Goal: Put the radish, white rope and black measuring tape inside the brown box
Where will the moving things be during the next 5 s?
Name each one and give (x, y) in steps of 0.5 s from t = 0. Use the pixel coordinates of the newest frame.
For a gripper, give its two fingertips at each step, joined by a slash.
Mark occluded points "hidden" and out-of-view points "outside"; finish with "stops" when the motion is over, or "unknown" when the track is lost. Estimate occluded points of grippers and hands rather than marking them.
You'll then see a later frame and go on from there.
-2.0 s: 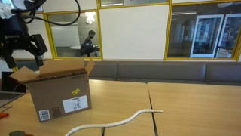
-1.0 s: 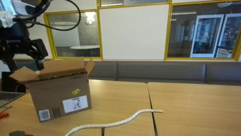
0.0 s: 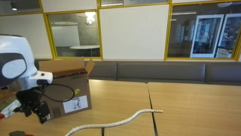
red plush radish: (22, 134) (22, 134) (22, 134) (22, 134) (22, 134) (24, 134) (28, 127) (29, 109) (23, 86) (13, 62) (37, 54)
gripper: (44, 122)/(30, 116) outside/(34, 130) outside/(26, 134) outside/(26, 134) outside outside (32, 131)/(32, 129) (35, 105)/(34, 104) (21, 86)/(21, 85) (13, 60)/(12, 59) (40, 48)/(39, 47)

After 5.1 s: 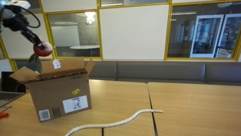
red plush radish: (41, 53) (59, 64) hidden hidden hidden hidden hidden hidden hidden hidden hidden
gripper: (44, 49)/(43, 49) (61, 63)/(60, 62) (72, 72)/(68, 69) (77, 71)/(71, 66) (81, 53)/(74, 48) (91, 45)/(84, 40) (108, 64)/(102, 58) (118, 86)/(113, 78) (121, 100)/(116, 92) (122, 110)/(117, 100) (123, 122)/(118, 111)

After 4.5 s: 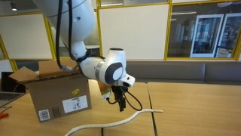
white rope: (114, 124) (114, 124) (114, 124) (114, 124) (114, 124) (114, 124) (114, 124) (110, 115) (104, 97) (97, 80) (88, 69)
gripper: (122, 111)/(117, 101) (123, 123)/(118, 112) (126, 131)/(121, 120) (128, 131)/(123, 120) (130, 130)/(124, 121) (128, 125)/(126, 122) (128, 124)/(127, 123) (124, 110)/(124, 109) (113, 84)/(112, 83) (96, 58)/(95, 58) (83, 37)/(82, 36)

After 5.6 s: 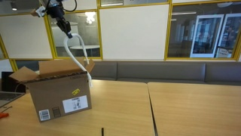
white rope: (77, 56) (72, 63) (69, 70) (71, 75) hidden hidden hidden hidden hidden hidden hidden
gripper: (71, 38)/(70, 38) (61, 50)/(61, 50) (59, 60)/(58, 59) (64, 72)/(63, 71) (68, 76)/(64, 73) (75, 67)/(68, 64) (82, 52)/(74, 50) (91, 57)/(83, 55) (103, 84)/(93, 79) (113, 105)/(102, 98) (119, 125)/(107, 115)

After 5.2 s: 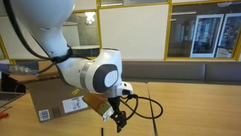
black measuring tape: (102, 133) hidden hidden hidden hidden hidden hidden (104, 126) (95, 101) (85, 75) (72, 63)
gripper: (119, 131)/(106, 121) outside/(104, 130) outside outside outside outside outside (114, 134)/(104, 128) (107, 101)/(97, 96) (94, 73)/(85, 71) (77, 61)/(68, 60)

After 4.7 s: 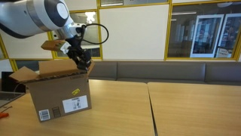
black measuring tape: (82, 67) (69, 65) (60, 70) (61, 75) hidden hidden hidden hidden hidden hidden hidden
gripper: (88, 67)/(79, 65) (73, 62)/(63, 61) (67, 69)/(57, 68) (68, 76)/(59, 74) (72, 78)/(62, 76) (77, 79)/(66, 77) (81, 68)/(70, 67) (84, 55)/(72, 55) (93, 59)/(79, 58) (96, 79)/(78, 75) (90, 89)/(67, 85)

